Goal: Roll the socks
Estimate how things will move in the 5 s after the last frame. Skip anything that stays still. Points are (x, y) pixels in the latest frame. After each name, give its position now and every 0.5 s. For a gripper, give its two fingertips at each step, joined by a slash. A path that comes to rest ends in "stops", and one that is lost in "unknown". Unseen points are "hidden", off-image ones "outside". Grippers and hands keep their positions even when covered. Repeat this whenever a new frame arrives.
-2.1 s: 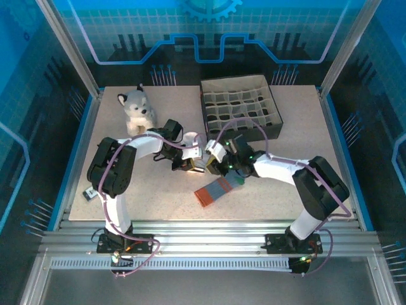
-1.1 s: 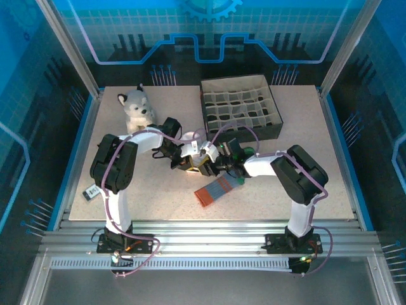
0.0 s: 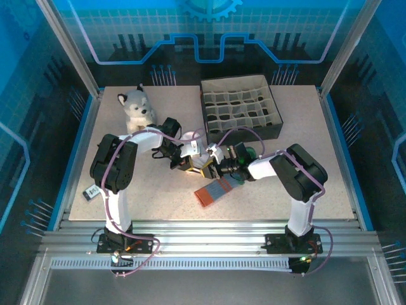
robot's left gripper: (191, 168)/(191, 168) (191, 168)/(191, 168) (191, 167)/(191, 167) (190, 167)/(190, 167) (187, 168)/(187, 175) (196, 167)/(196, 172) (198, 167)/(197, 174) (198, 170)/(198, 174) (196, 172)/(196, 172) (194, 176)/(194, 176) (193, 177)/(193, 177)
robot's right gripper: (201, 171)/(204, 168) (198, 171)/(201, 167) (198, 172)/(201, 167) (198, 168)/(198, 168) (202, 172)/(202, 172) (206, 172)/(206, 172) (208, 172)/(208, 172) (208, 172)/(208, 172) (208, 171)/(211, 172) (209, 171)/(212, 169) (203, 176)/(206, 170)

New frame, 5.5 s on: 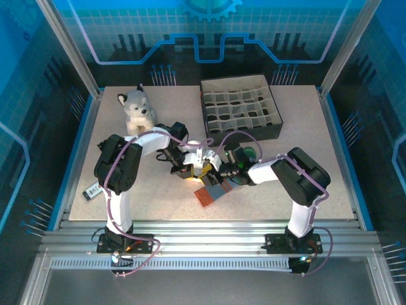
robot's left gripper: (192, 178)/(192, 178) (190, 178)/(190, 178) (190, 177)/(190, 177) (189, 176)/(189, 176) (190, 176)/(190, 176) (190, 175)/(190, 175) (195, 174)/(195, 176) (198, 162)/(201, 167) (191, 173)/(197, 175) (180, 175)/(187, 174) (175, 172)/(182, 171)
robot's right gripper: (199, 178)/(202, 172) (198, 182)/(201, 175) (196, 181)/(198, 173) (198, 183)/(201, 174) (198, 184)/(201, 176) (198, 182)/(200, 176) (204, 180)/(204, 180) (208, 186)/(208, 186) (208, 186)/(208, 186) (197, 177)/(197, 177) (194, 176)/(194, 176)

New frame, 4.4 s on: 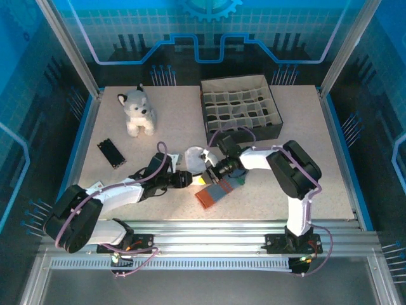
white sock: (196, 165) (188, 159) (190, 161) (192, 158) (195, 157) (196, 157) stops
robot's left gripper: (184, 177)/(191, 177) (172, 170)/(179, 168) (181, 171)/(188, 171) (188, 169)/(189, 169) (193, 167)/(193, 167) (194, 167)/(195, 167) (193, 168)/(197, 169) (193, 159)/(196, 165) (196, 174)/(195, 182) (196, 173)/(195, 181) (197, 169)/(195, 179)
robot's right gripper: (201, 181)/(201, 181) (193, 175)/(194, 175) (198, 176)/(198, 176) (199, 178)/(202, 176) (207, 170)/(210, 167) (203, 168)/(207, 164) (204, 172)/(208, 169) stops

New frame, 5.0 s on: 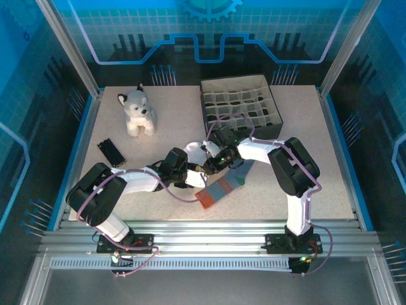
robot's left gripper: (197, 169)/(195, 179) (198, 170)/(198, 170) (196, 174)/(196, 174) (196, 176)/(196, 176) (195, 177)/(195, 177) (194, 176)/(194, 176) (196, 175)/(196, 175) (194, 157)/(195, 162) (191, 166)/(195, 172) (200, 170)/(201, 178) (201, 171)/(200, 179)
robot's right gripper: (205, 172)/(208, 170) (207, 173)/(210, 171) (213, 172)/(218, 167) (207, 182)/(210, 173) (205, 184)/(207, 173) (202, 180)/(203, 173) (204, 178)/(204, 178) (203, 176)/(203, 176) (206, 173)/(206, 173) (210, 171)/(210, 171) (211, 171)/(211, 171)

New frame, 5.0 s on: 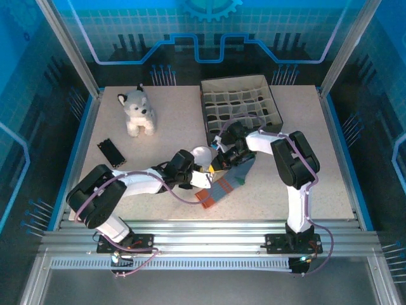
robot's left gripper: (201, 171)/(200, 179) (202, 167)/(201, 176) (201, 159)/(200, 170) (207, 162)/(205, 172) (206, 165)/(204, 175) (204, 168)/(202, 178) (200, 172)/(200, 172) (196, 174)/(196, 174) (194, 175)/(194, 175) (193, 174)/(193, 174) (192, 173)/(192, 173)
robot's right gripper: (211, 171)/(211, 171) (212, 171)/(212, 171) (212, 170)/(212, 170) (212, 171)/(213, 171) (212, 172)/(212, 172) (212, 172)/(212, 172) (212, 172)/(215, 173) (217, 177)/(221, 173) (207, 181)/(211, 173) (203, 180)/(206, 172) (201, 178)/(203, 172)

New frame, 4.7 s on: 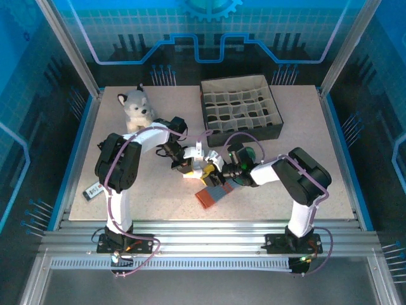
white sock: (196, 163) (198, 164) (199, 164) (199, 165) (198, 167) (194, 169) stops
robot's left gripper: (192, 173)/(192, 173) (196, 172)/(196, 172) (197, 172)/(197, 172) (198, 172)/(198, 172) (195, 165)/(195, 171) (179, 148)/(186, 149) (180, 161)/(187, 159) (189, 159)/(194, 157) (188, 141)/(194, 141) (180, 150)/(183, 157) (195, 173)/(195, 181)
robot's right gripper: (201, 179)/(204, 172) (206, 176)/(210, 170) (206, 174)/(210, 166) (202, 174)/(204, 168) (202, 177)/(202, 177) (202, 180)/(202, 179) (202, 182)/(202, 182) (201, 182)/(201, 182) (199, 178)/(199, 178) (199, 176)/(199, 176) (200, 175)/(200, 175)

